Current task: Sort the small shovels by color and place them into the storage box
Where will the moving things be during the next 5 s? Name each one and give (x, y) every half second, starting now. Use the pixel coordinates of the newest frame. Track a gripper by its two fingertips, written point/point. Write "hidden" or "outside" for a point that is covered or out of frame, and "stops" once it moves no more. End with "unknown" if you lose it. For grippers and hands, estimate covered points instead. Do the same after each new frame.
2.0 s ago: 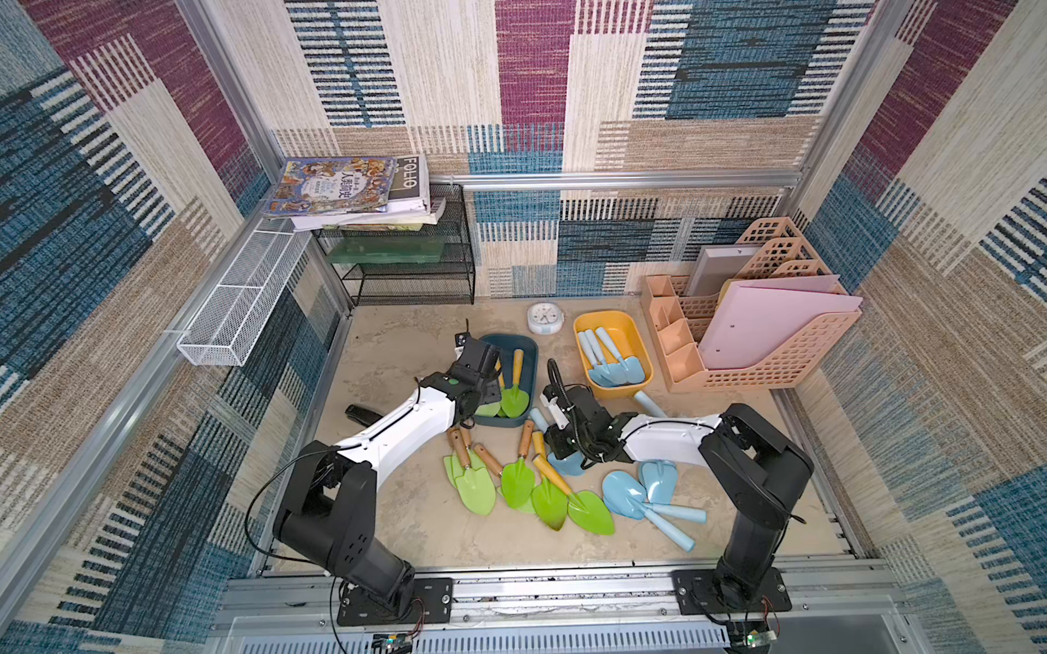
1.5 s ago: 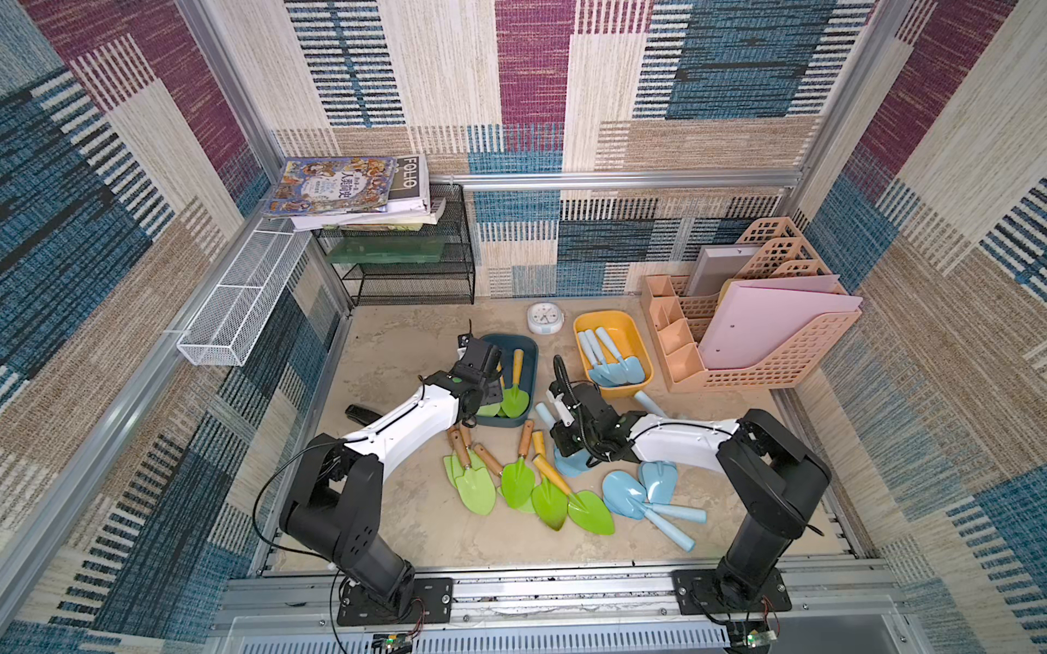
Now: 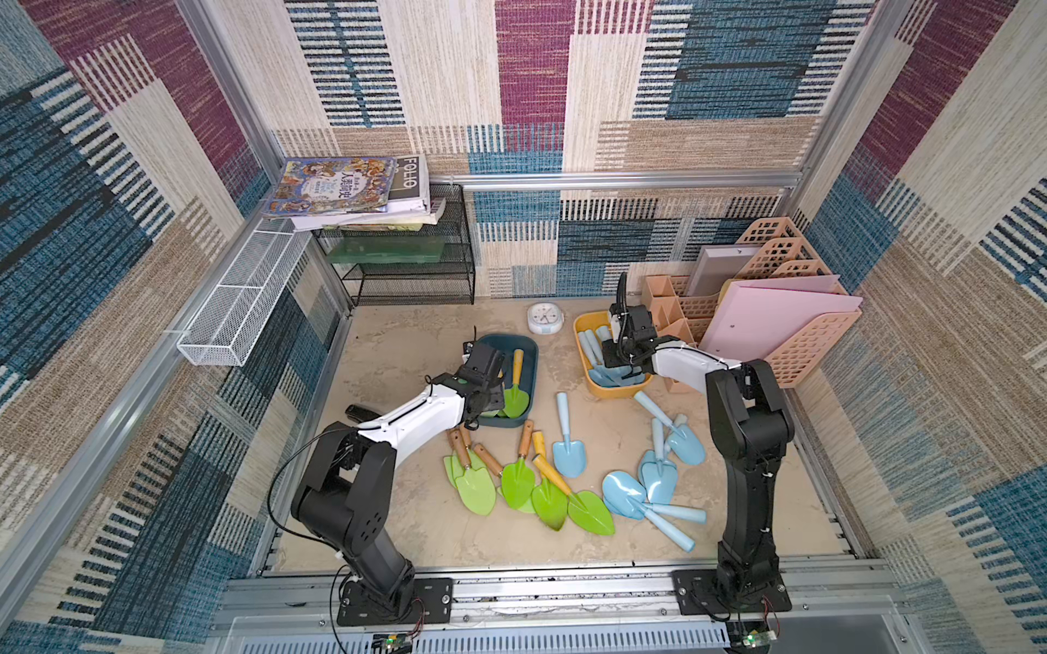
light green shovel with wooden handle: (471, 476) (471, 476) (471, 476) (471, 473) (465, 474) (474, 410) (498, 386) (508, 383) stops
left gripper: (483, 386)/(497, 386) (468, 409)/(484, 410) (453, 445)/(471, 446) (456, 451)/(466, 451) (458, 443)/(468, 443) (468, 391)/(478, 391) (494, 370)/(503, 370) (503, 369)/(515, 369) (492, 378)/(508, 379) (474, 407)/(491, 409) (472, 407)/(488, 409)
right gripper: (600, 352)/(609, 347) (612, 368)/(620, 358) (602, 405)/(612, 397) (602, 405)/(612, 397) (602, 405)/(612, 397) (605, 409)/(615, 401) (614, 408)/(623, 399) (617, 408)/(627, 400) (617, 410)/(627, 402) (576, 414)/(589, 406) (562, 422)/(575, 418)

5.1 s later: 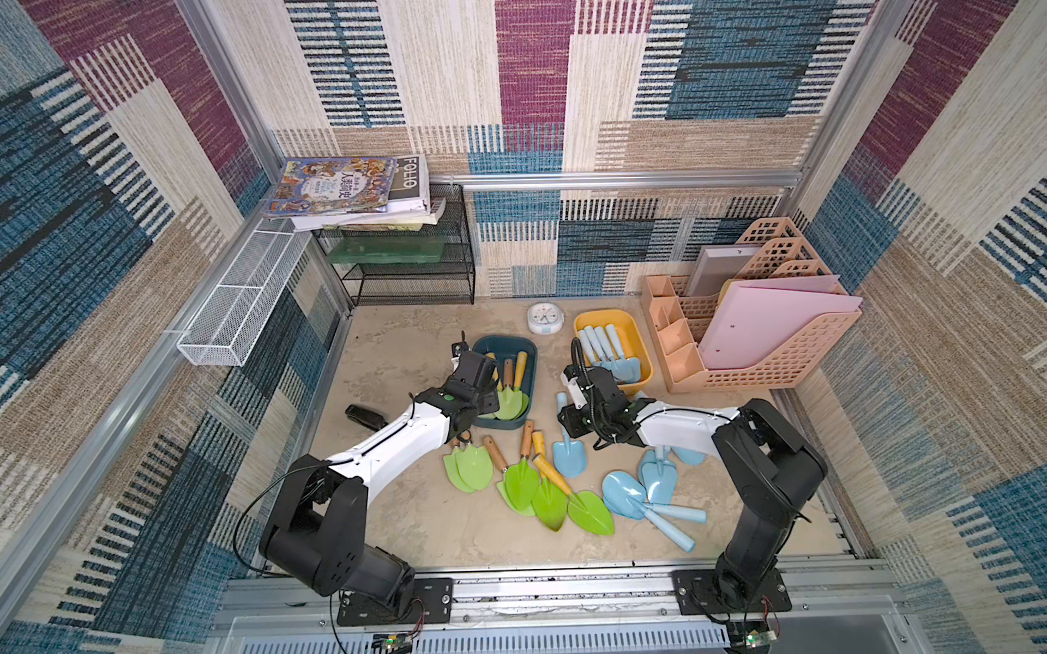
light green shovel with wooden handle: (460, 456) (460, 456) (460, 456) (460, 456) (460, 456) (460, 456) (460, 456) (457, 455) (451, 441) (459, 405) (494, 376)
light blue shovel: (568, 437) (573, 417) (584, 392) (613, 338) (607, 351) stops
left gripper: (471, 407)/(487, 409) (471, 407)/(487, 409) (471, 407)/(488, 409) (473, 407)/(489, 409) (473, 407)/(489, 409) (466, 415)/(483, 417) (452, 434)/(468, 435) (446, 436)/(459, 436) (445, 422)/(455, 422) (454, 386)/(464, 386) (490, 359)/(500, 359)
right gripper: (560, 423)/(573, 420) (563, 407)/(574, 403) (573, 384)/(582, 379) (605, 334)/(615, 330) (600, 342)/(611, 340) (609, 358)/(620, 352) (609, 389)/(620, 383) (608, 398)/(620, 392) stops

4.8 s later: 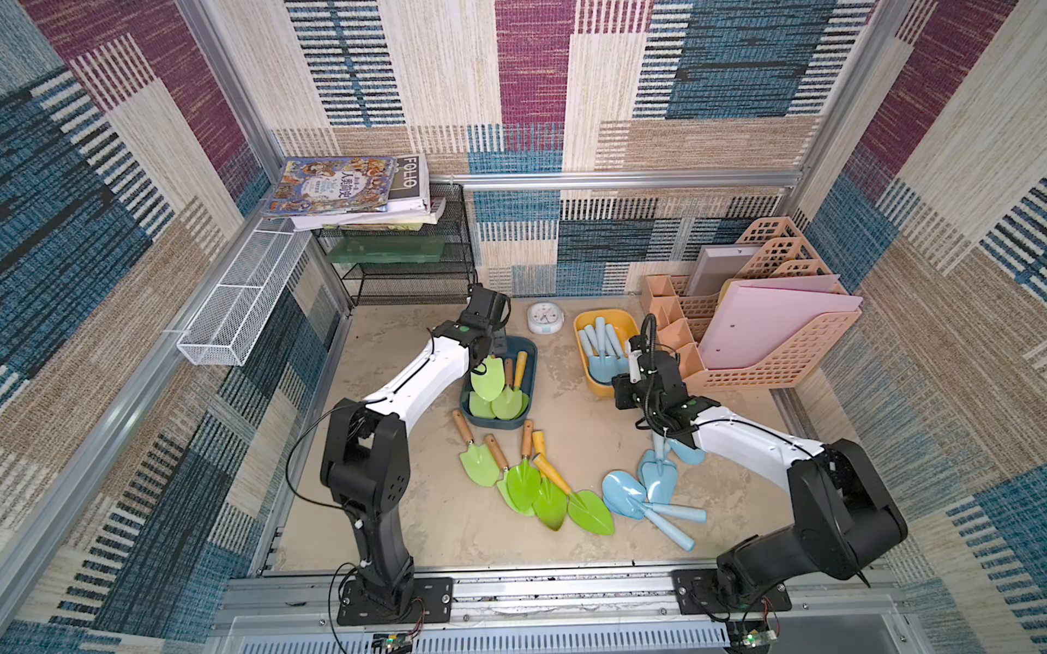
light green shovel with wooden handle: (487, 370) (501, 383) stops
left gripper: (483, 353)/(492, 353) (499, 366)/(509, 366) (498, 371)/(511, 371) (492, 386)/(508, 387) (489, 394)/(505, 396) stops
right gripper: (613, 399)/(625, 392) (618, 401)/(630, 394) (620, 402)/(631, 395) (631, 411)/(642, 405) (648, 420)/(659, 414) (643, 436)/(654, 428) (644, 459)/(655, 450) (653, 484)/(662, 474) (648, 472)/(656, 460) (652, 458)/(660, 447) (659, 448)/(667, 437)

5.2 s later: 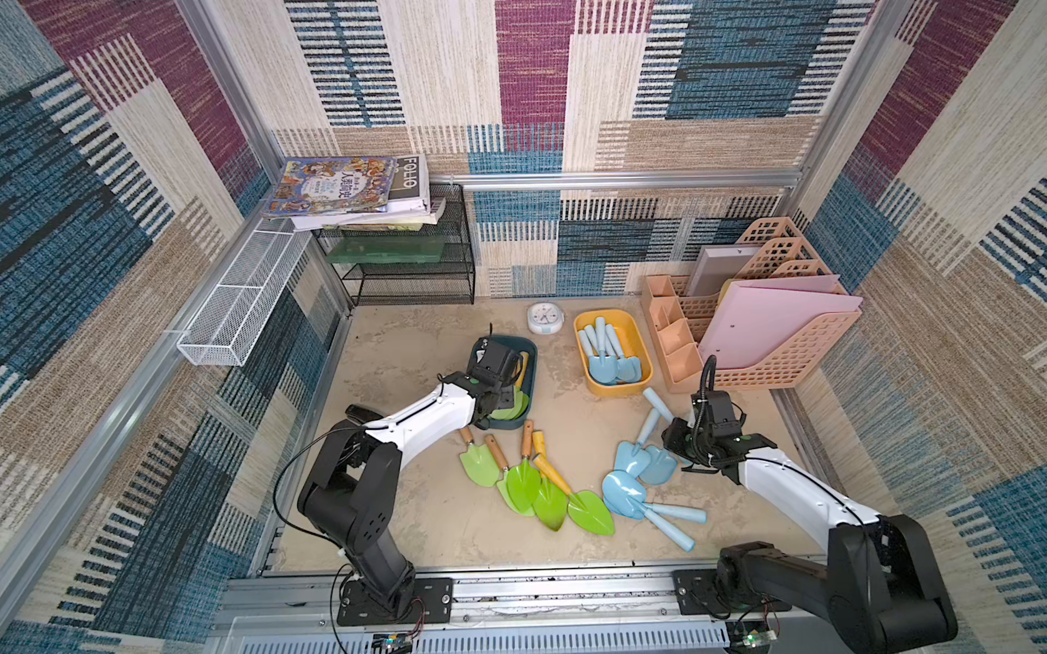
light blue shovel: (667, 451) (667, 450) (669, 448) (668, 448) (664, 452) (646, 433) (625, 385) (608, 352) stops
left gripper: (489, 401)/(505, 402) (489, 401)/(505, 402) (489, 401)/(505, 402) (489, 399)/(505, 401) (488, 396)/(504, 398) (487, 397)/(504, 399) (487, 401)/(503, 403) (486, 402)/(502, 404) (486, 402)/(502, 404) (475, 423)/(492, 425) (461, 436)/(476, 435)
right gripper: (663, 443)/(671, 432) (659, 437)/(669, 427) (669, 442)/(677, 432) (664, 431)/(674, 427) (656, 426)/(666, 424) (635, 407)/(645, 404) (617, 361)/(627, 360) (603, 333)/(613, 333) (598, 339)/(612, 339) (592, 336)/(607, 336) (597, 356)/(611, 353)

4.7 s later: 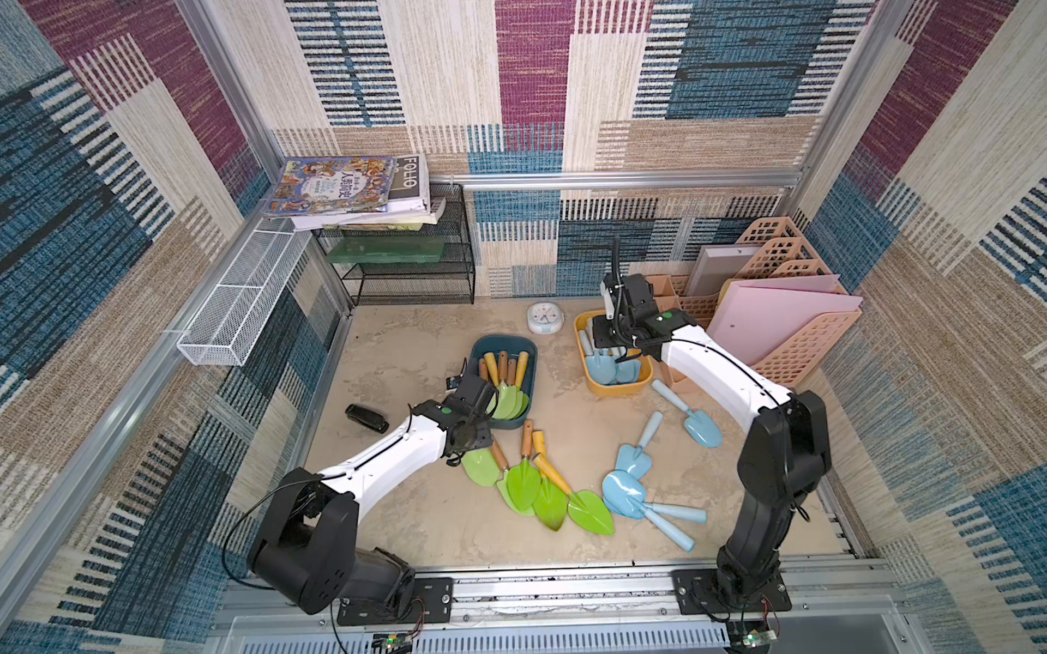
light green shovel with wooden handle: (474, 451) (474, 451) (463, 454) (459, 437) (467, 390) (485, 377) (495, 385) stops
left gripper: (466, 437)/(483, 438) (458, 435)/(471, 433) (452, 436)/(463, 434) (452, 418)/(462, 417) (461, 373)/(471, 373) (480, 360)/(490, 360) (490, 368)/(503, 368) (488, 375)/(503, 375) (487, 380)/(503, 380) stops
right gripper: (595, 345)/(610, 343) (599, 363)/(612, 360) (599, 364)/(612, 361) (603, 364)/(616, 361) (614, 363)/(627, 360) (624, 366)/(637, 362) (630, 370)/(643, 365) (634, 388)/(647, 383) (639, 416)/(651, 410) (637, 455)/(648, 448) (631, 498)/(643, 490)

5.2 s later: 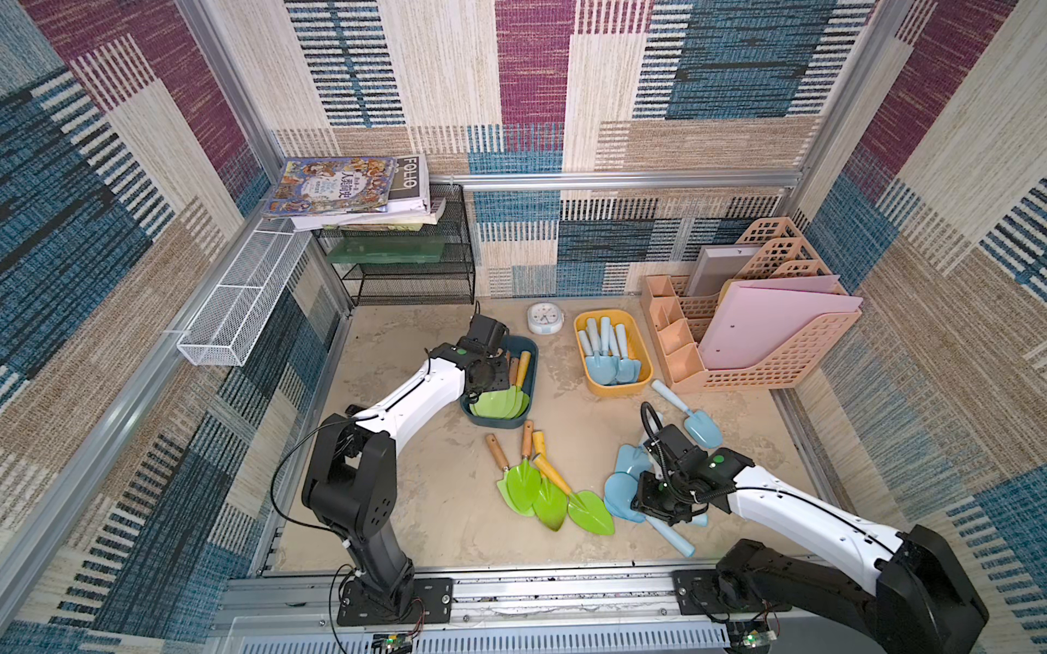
light blue shovel: (638, 448) (635, 425) stops
light blue shovel: (646, 512) (664, 513) (673, 508) (674, 505) (677, 505) (662, 508) (665, 472) (687, 460) (695, 453) (664, 381) (617, 343)
light blue shovel: (653, 508) (663, 491) (663, 507) (663, 508) (664, 507) (648, 507) (656, 466) (675, 460) (684, 491) stops
right gripper: (633, 507)/(645, 499) (631, 479)/(646, 482) (641, 458)/(656, 463) (655, 466)/(668, 470) (644, 477)/(658, 475) (644, 480)/(657, 478) (655, 448)/(667, 448) (675, 435)/(686, 433) (684, 427)/(696, 428) (657, 365)/(667, 364) (612, 330)/(622, 329)

